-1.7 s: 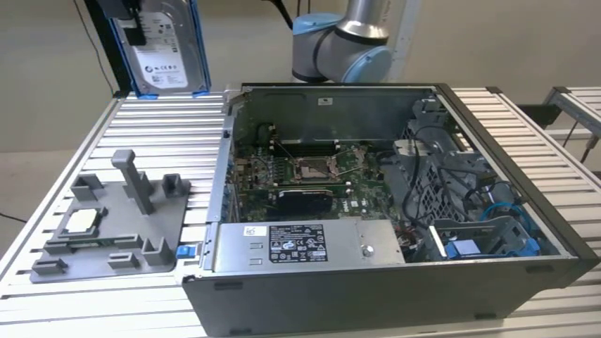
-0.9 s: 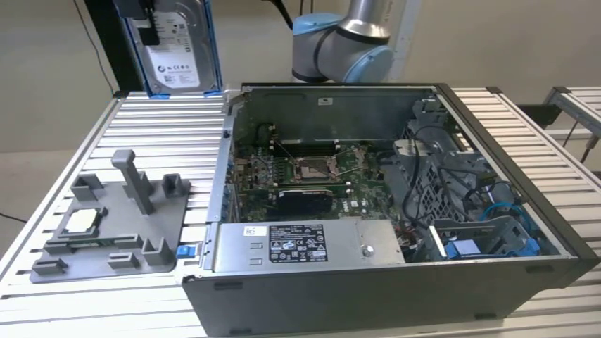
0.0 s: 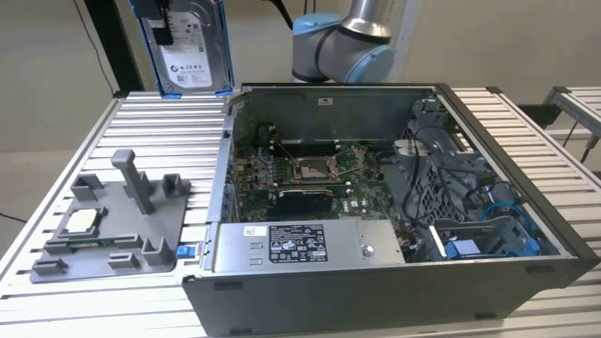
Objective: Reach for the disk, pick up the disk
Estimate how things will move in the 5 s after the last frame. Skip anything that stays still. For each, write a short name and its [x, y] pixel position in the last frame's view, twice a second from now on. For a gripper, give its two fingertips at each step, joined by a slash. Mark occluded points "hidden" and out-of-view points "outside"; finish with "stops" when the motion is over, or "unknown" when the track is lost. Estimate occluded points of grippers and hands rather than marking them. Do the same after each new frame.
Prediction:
hard disk in blue caddy: [185, 41] [192, 41] [201, 41] [210, 40] [218, 40] [225, 40] [232, 40] [239, 40] [246, 40] [253, 40] [260, 40]
gripper: [166, 40]/[166, 40] [174, 40]/[174, 40] [183, 40]/[183, 40] [191, 40]/[191, 40] [199, 40]/[199, 40] [206, 40]/[206, 40] [213, 40]/[213, 40] [220, 40]/[220, 40] [227, 40]/[227, 40] [234, 40]/[234, 40] [241, 40]/[241, 40]

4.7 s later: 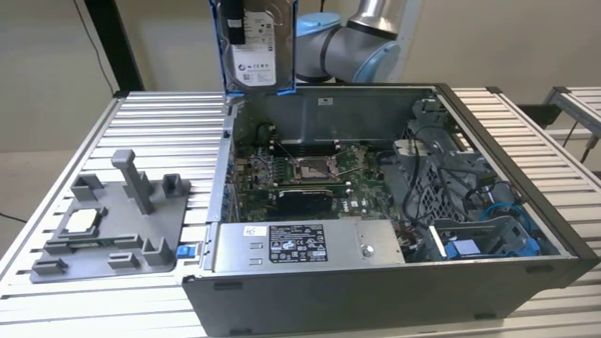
hard disk in blue caddy: [255, 40] [263, 40] [271, 40] [278, 40] [286, 40] [293, 40] [301, 40] [308, 40] [315, 40] [322, 40] [328, 40]
gripper: [236, 40]/[236, 40] [244, 40]/[244, 40] [251, 40]/[251, 40] [259, 40]/[259, 40] [266, 40]/[266, 40] [273, 40]/[273, 40] [280, 40]/[280, 40] [287, 39]/[287, 39] [294, 39]/[294, 39] [302, 39]/[302, 39] [309, 39]/[309, 39]

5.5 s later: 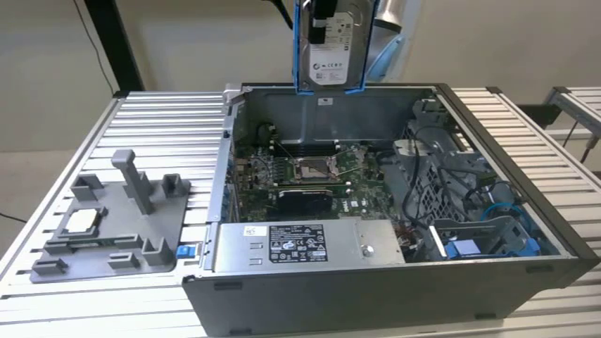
hard disk in blue caddy: [334, 40] [334, 40] [335, 40] [336, 41] [338, 43] [342, 46] [346, 49] [348, 51] [349, 53] stops
gripper: [313, 39]/[313, 39] [313, 39]/[313, 39] [313, 39]/[313, 39] [315, 40]/[315, 40] [317, 43]/[317, 43] [320, 46]/[320, 46] [323, 50]/[323, 50] [326, 53]/[326, 53] stops

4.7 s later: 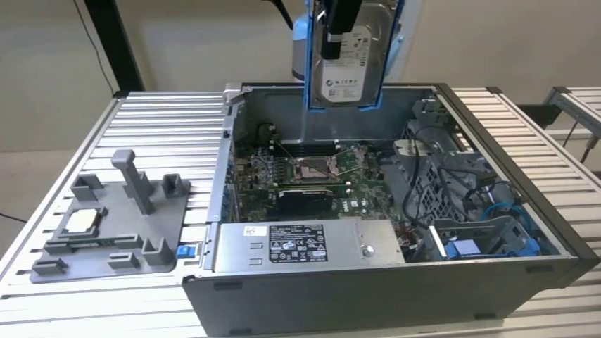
hard disk in blue caddy: [350, 54] [354, 56] [358, 61] [363, 66] [368, 72] [373, 77] [377, 82] [383, 89] [390, 96] [396, 102] [402, 108]
gripper: [327, 54]/[327, 54] [329, 57]/[329, 57] [333, 62]/[333, 62] [336, 68]/[336, 68] [340, 73]/[340, 73] [345, 79]/[345, 79] [349, 85]/[349, 85] [354, 91]/[354, 91] [360, 98]/[360, 98] [365, 105]/[365, 105] [370, 113]/[370, 113]

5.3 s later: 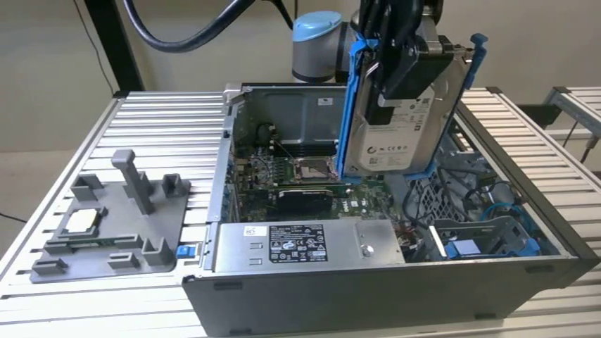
hard disk in blue caddy: [406, 112] [412, 117] [418, 122] [423, 127] [429, 131] [431, 131] [434, 131] [441, 130] [456, 130] [472, 130] [488, 130]
gripper: [372, 118]/[372, 118] [375, 125]/[375, 125] [378, 131]/[378, 131] [383, 134]/[383, 134] [392, 135]/[392, 135] [394, 135]/[394, 135] [395, 135]/[395, 135] [402, 135]/[402, 135] [415, 134]/[415, 134] [430, 134]/[430, 134] [448, 133]/[448, 133]

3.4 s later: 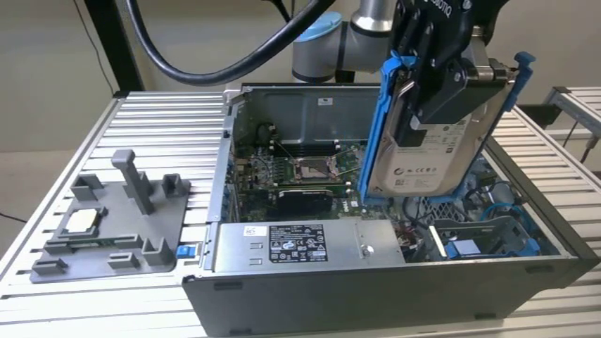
hard disk in blue caddy: [438, 131] [453, 130] [469, 130] [485, 130] [501, 130] [511, 130] [527, 132] [530, 134] [532, 135] [532, 137] [534, 143]
gripper: [400, 135]/[400, 135] [412, 134]/[412, 134] [427, 134]/[427, 134] [444, 133]/[444, 133] [460, 134]/[460, 134] [475, 135]/[475, 135] [490, 137]/[490, 137] [493, 138]/[493, 138] [493, 138]/[493, 138] [494, 140]/[494, 140] [496, 150]/[496, 150]

